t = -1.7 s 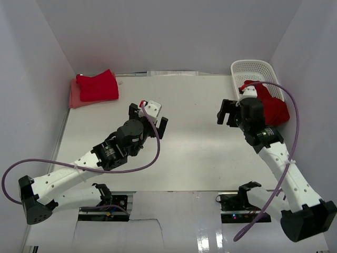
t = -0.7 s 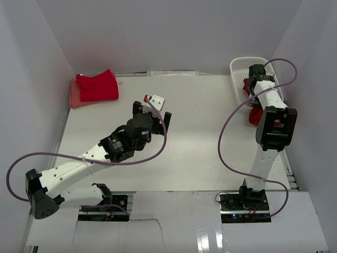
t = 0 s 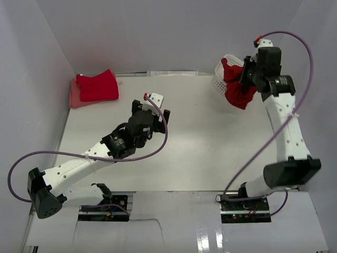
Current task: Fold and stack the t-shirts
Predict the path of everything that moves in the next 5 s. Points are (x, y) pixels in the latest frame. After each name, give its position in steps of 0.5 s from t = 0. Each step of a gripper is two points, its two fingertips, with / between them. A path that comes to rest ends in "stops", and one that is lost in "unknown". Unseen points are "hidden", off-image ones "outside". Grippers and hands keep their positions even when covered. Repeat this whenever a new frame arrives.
dark red t-shirt: (239, 87) (201, 116) (163, 145) (152, 153) stops
white perforated basket: (238, 78) (231, 83) (224, 88) (221, 89) (233, 98) (241, 106) (239, 107) (236, 107) (232, 106) stops
robot's left gripper: (145, 109)/(165, 116) (140, 109)/(160, 114) (125, 107)/(146, 106) stops
robot's right gripper: (241, 76)/(244, 76) (218, 98)/(221, 98) (189, 102)/(203, 96) (186, 92)/(201, 89) (200, 102)/(204, 100) (212, 111)/(214, 111) (205, 107)/(208, 107) (205, 120)/(207, 119) (207, 129)/(215, 117) (192, 102)/(201, 97) (188, 102)/(203, 105)

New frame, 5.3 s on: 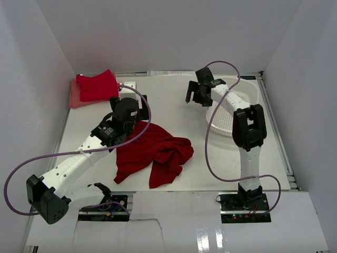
dark red t-shirt: (152, 153) (152, 153) (152, 153) (152, 153) (152, 153) (152, 153) (152, 153) (152, 153) (161, 132) (169, 126) (172, 130)
white perforated basket: (233, 106) (245, 106) (255, 103) (262, 99) stops
robot's left gripper: (124, 107)/(144, 106) (124, 107)/(144, 106) (124, 107)/(144, 106) (124, 107)/(144, 106) (124, 107)/(144, 106) (122, 107)/(143, 106) (122, 109)/(142, 107) (116, 116)/(134, 112) (116, 120)/(134, 116) (116, 120)/(133, 115) (119, 121)/(137, 117)
robot's right gripper: (188, 101)/(203, 104) (200, 103)/(214, 106) (213, 113)/(227, 114) (219, 106)/(235, 107) (217, 95)/(231, 97) (189, 118)/(199, 114) (187, 145)/(197, 141) (188, 157)/(200, 154) (184, 127)/(185, 127) (184, 132)/(185, 132) (194, 144)/(200, 142)

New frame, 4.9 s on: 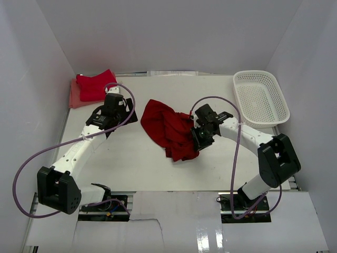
dark red t-shirt: (172, 130) (172, 130) (172, 129) (172, 126) (176, 127) (176, 141) (177, 138) (177, 135) (178, 134) (184, 142) (185, 143)
robot's left gripper: (117, 121)/(134, 116) (129, 113)/(145, 109) (134, 116)/(150, 111) (133, 117)/(149, 112) (129, 110)/(145, 105) (130, 110)/(146, 105) (132, 113)/(148, 109) (132, 113)/(148, 109) (130, 111)/(147, 107) (135, 112)/(151, 107) (147, 121)/(162, 118)
robot's right gripper: (195, 150)/(199, 149) (185, 117)/(194, 115) (179, 116)/(183, 115) (172, 102)/(172, 102) (183, 127)/(183, 126) (184, 145)/(191, 141) (183, 146)/(186, 144) (163, 115)/(163, 115) (214, 88)/(214, 88) (211, 116)/(211, 116) (230, 115)/(230, 115)

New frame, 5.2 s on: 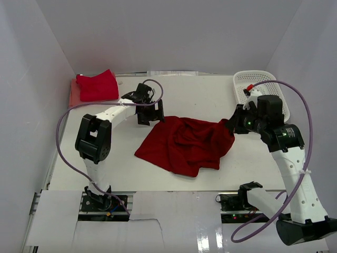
dark red t-shirt: (186, 144) (186, 144) (184, 143) (153, 118) (151, 125) (155, 134) stops
robot's left gripper: (150, 124)/(165, 121) (152, 127)/(165, 124) (154, 120)/(154, 120) (108, 103)/(108, 103) (114, 122)/(114, 122) stops
robot's right gripper: (225, 123)/(226, 123) (223, 125)/(224, 125) (218, 122)/(218, 122) (207, 107)/(208, 107) (191, 150)/(191, 150) (164, 153)/(169, 149) (178, 167)/(184, 162) (165, 162)/(173, 156) (163, 170)/(170, 165) (164, 172)/(168, 168) (165, 168)/(166, 168)

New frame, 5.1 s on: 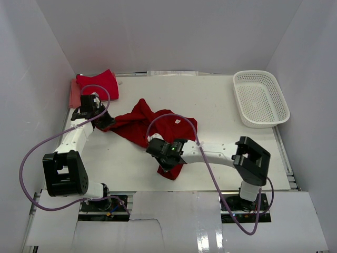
dark red t-shirt: (156, 135) (159, 133) (160, 132) (170, 137) (173, 144) (171, 144) (171, 144) (171, 144) (171, 144) (158, 133) (150, 120)
robot's left gripper: (115, 122)/(116, 122) (115, 122)/(116, 122) (116, 125)/(117, 125) (115, 136)/(115, 136) (107, 143)/(121, 133) (139, 97)/(154, 92) (149, 113)/(163, 111) (150, 118)/(162, 117) (156, 113)/(156, 113) (140, 91)/(140, 91) (109, 86)/(109, 86)
robot's right gripper: (167, 166)/(167, 166) (210, 164)/(210, 164) (218, 151)/(219, 151) (245, 146)/(246, 146) (250, 145)/(250, 145) (233, 143)/(234, 143) (231, 143)/(231, 143) (231, 142)/(232, 142) (231, 143)/(231, 143) (209, 131)/(210, 131) (214, 75)/(215, 75)

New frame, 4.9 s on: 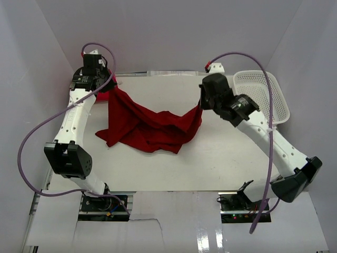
dark red t-shirt: (147, 125) (156, 106) (164, 100) (174, 121) (167, 135) (161, 121) (171, 114) (181, 113) (183, 117) (182, 115) (178, 132)
robot's left gripper: (114, 85)/(114, 85) (98, 75)/(98, 75) (90, 64)/(90, 64) (62, 72)/(62, 72) (71, 56)/(71, 56) (100, 49)/(100, 49) (106, 64)/(106, 64) (121, 113)/(121, 113) (114, 86)/(114, 86) (62, 47)/(62, 47) (88, 46)/(88, 46)
robot's right gripper: (202, 99)/(203, 99) (232, 60)/(232, 60) (243, 50)/(243, 50) (282, 81)/(282, 80) (272, 37)/(273, 37) (229, 29)/(229, 29) (237, 42)/(237, 42) (229, 124)/(229, 124) (238, 95)/(239, 95) (304, 84)/(306, 84) (274, 38)/(274, 38)

